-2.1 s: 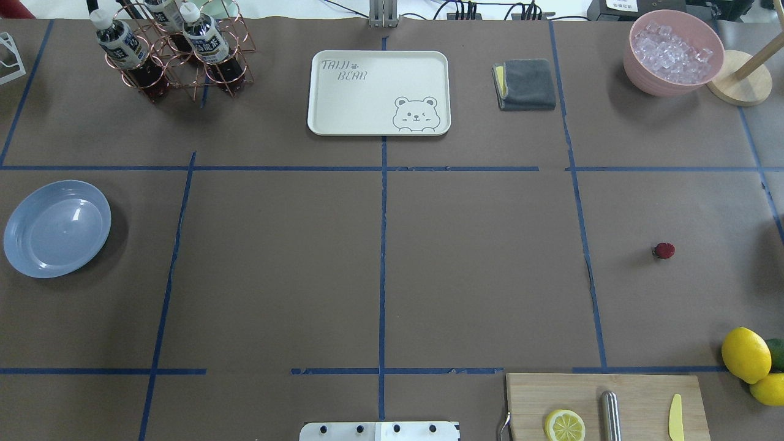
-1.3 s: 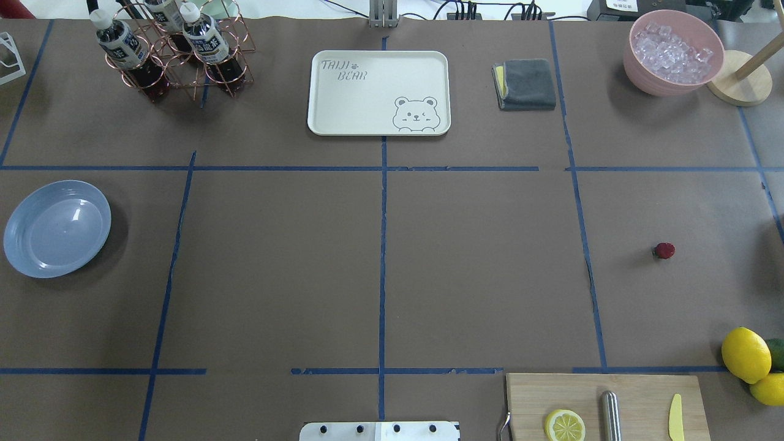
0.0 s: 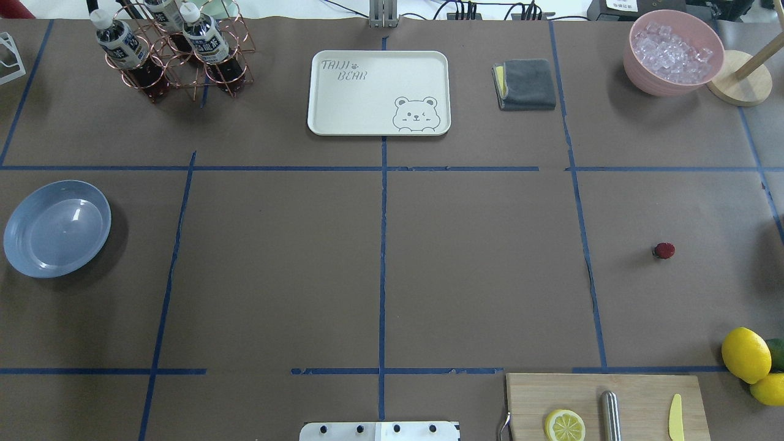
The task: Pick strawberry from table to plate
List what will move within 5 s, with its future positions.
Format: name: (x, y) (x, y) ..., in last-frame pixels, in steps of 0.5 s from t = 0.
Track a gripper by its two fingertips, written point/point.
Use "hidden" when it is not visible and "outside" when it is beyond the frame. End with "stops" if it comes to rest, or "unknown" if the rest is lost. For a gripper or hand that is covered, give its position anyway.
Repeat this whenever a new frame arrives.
blue plate: (56, 228) (56, 228) (56, 228) (57, 227) (59, 225) (66, 217) (114, 203) (229, 178) (336, 191) (375, 224) (383, 244)
robot's left gripper: outside outside/(7, 217) outside/(23, 219) outside/(24, 224) (11, 228)/(13, 228) (12, 242)/(14, 242) (54, 199)/(55, 199) (180, 194)/(182, 193) (287, 211)/(288, 209) (326, 241)/(328, 240) (334, 265)/(336, 264)
robot's right gripper: outside outside outside outside outside outside outside (775, 147)/outside (703, 168)/(744, 175) (671, 186)/(713, 192) (658, 194)/(701, 200)

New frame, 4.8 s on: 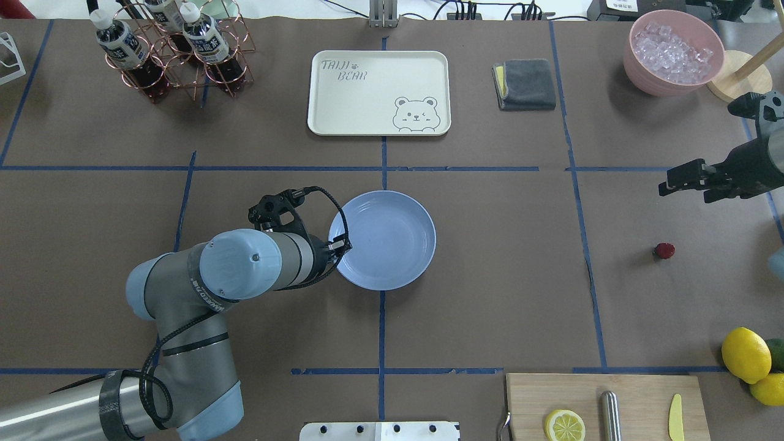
red strawberry: (664, 250) (664, 250) (664, 250) (664, 250) (664, 250) (664, 250) (664, 249) (664, 247) (629, 227) (551, 226) (465, 228)
robot's left gripper: (332, 255)/(334, 255) (333, 267)/(344, 263) (307, 243)/(346, 225) (286, 220)/(330, 202) (276, 217)/(320, 198) (276, 217)/(320, 198) (277, 217)/(321, 198) (273, 214)/(318, 195) (225, 194)/(271, 180) (111, 158)/(162, 158) outside/(7, 141)
robot's right gripper: (661, 191)/(703, 198) (656, 196)/(699, 201) (645, 210)/(689, 214) (649, 240)/(692, 241) (640, 249)/(682, 248) (640, 249)/(680, 248) (650, 251)/(669, 250) (652, 247)/(667, 246) (620, 228)/(635, 227) (541, 196)/(557, 197) (435, 212)/(452, 214)

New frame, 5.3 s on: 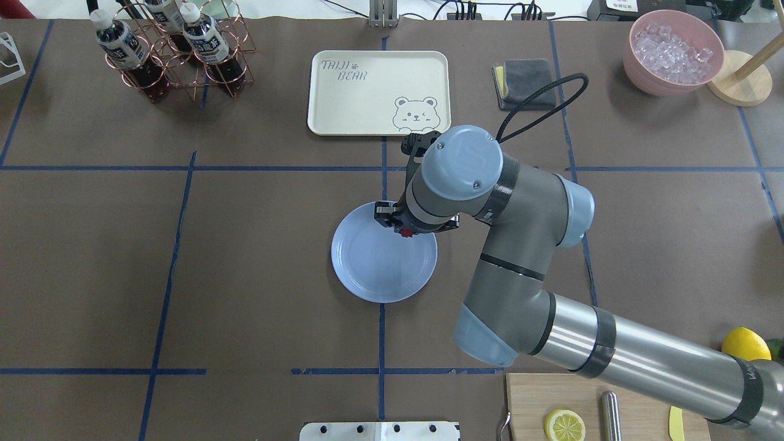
red strawberry: (407, 229) (397, 235) (387, 240) stops
robot's right gripper: (397, 228)/(414, 230) (383, 237)/(399, 239) (377, 236)/(393, 237) (362, 231)/(402, 235) (411, 202)/(462, 204) (564, 163)/(618, 157) (721, 146)/(769, 133) outside outside outside outside

